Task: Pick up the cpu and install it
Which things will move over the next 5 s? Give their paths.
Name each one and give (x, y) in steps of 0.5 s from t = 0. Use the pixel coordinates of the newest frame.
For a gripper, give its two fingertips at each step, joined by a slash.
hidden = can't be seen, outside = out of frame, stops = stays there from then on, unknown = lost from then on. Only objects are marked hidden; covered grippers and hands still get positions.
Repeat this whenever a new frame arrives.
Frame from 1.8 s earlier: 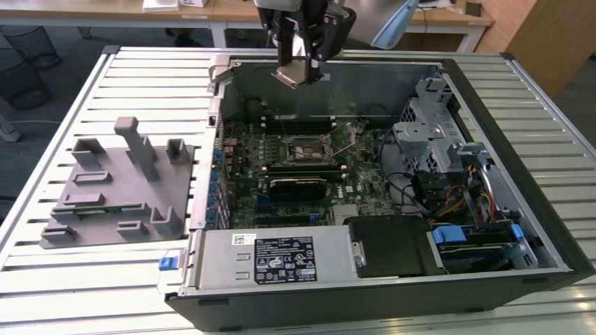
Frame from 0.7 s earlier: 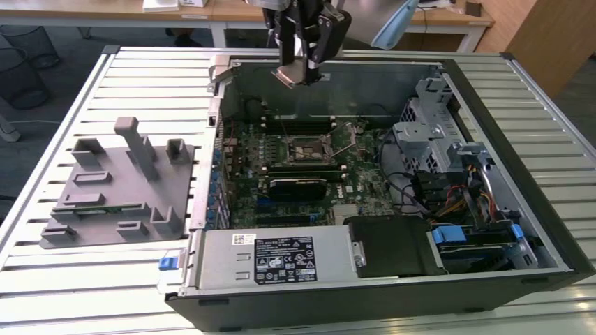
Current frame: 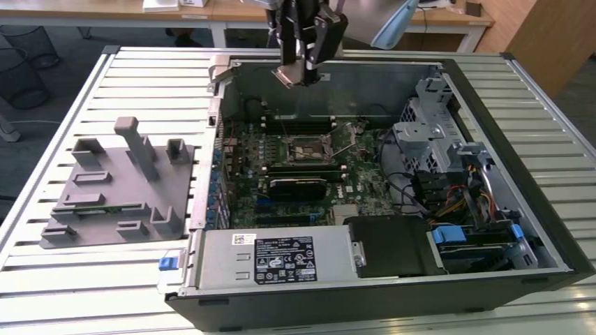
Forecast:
silver CPU chip: (295, 74) (295, 75) (295, 76) (295, 77) (296, 78) (296, 81) (298, 85) (299, 89) (300, 92) (301, 95) (302, 97)
gripper: (307, 88)/(290, 72) (306, 89)/(291, 73) (305, 91)/(292, 74) (304, 92)/(293, 75) (303, 94)/(294, 76) (304, 96)/(295, 79) (307, 101)/(298, 83) (306, 106)/(299, 88) (306, 109)/(300, 91) (307, 112)/(301, 94) (306, 114)/(301, 96)

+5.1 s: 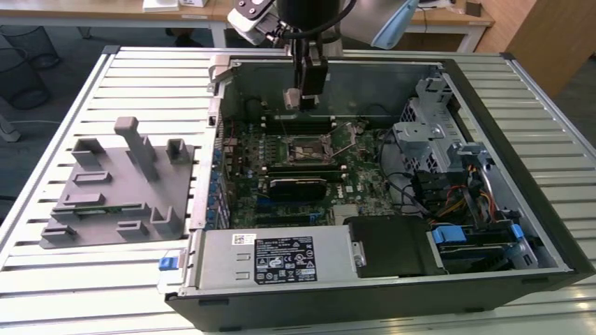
silver CPU chip: (302, 98) (304, 100) (307, 102) (309, 102) (311, 104) (312, 107) (313, 110) (314, 115) (314, 117) (314, 120) (314, 122)
gripper: (306, 114)/(301, 96) (308, 117)/(303, 99) (312, 118)/(308, 100) (313, 118)/(309, 101) (314, 120)/(310, 103) (315, 123)/(311, 106) (317, 126)/(313, 109) (317, 130)/(313, 113) (316, 133)/(312, 116) (317, 136)/(313, 119) (317, 138)/(313, 122)

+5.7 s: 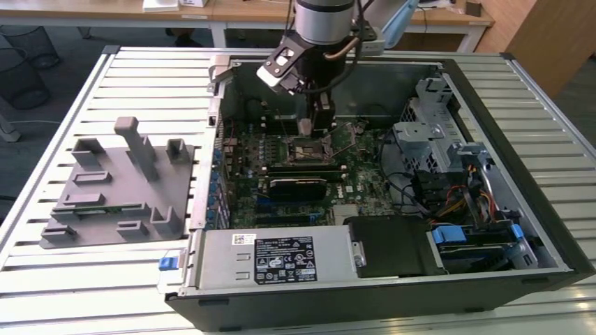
silver CPU chip: (314, 126) (313, 127) (313, 129) (312, 131) (312, 132) (311, 134) (310, 136) (309, 138) (309, 140) stops
gripper: (316, 142)/(312, 126) (316, 145)/(312, 128) (315, 146)/(311, 130) (315, 147)/(311, 130) (314, 148)/(310, 132) (313, 150)/(309, 134) (313, 151)/(309, 135) (312, 153)/(309, 137) (312, 155)/(309, 139) stops

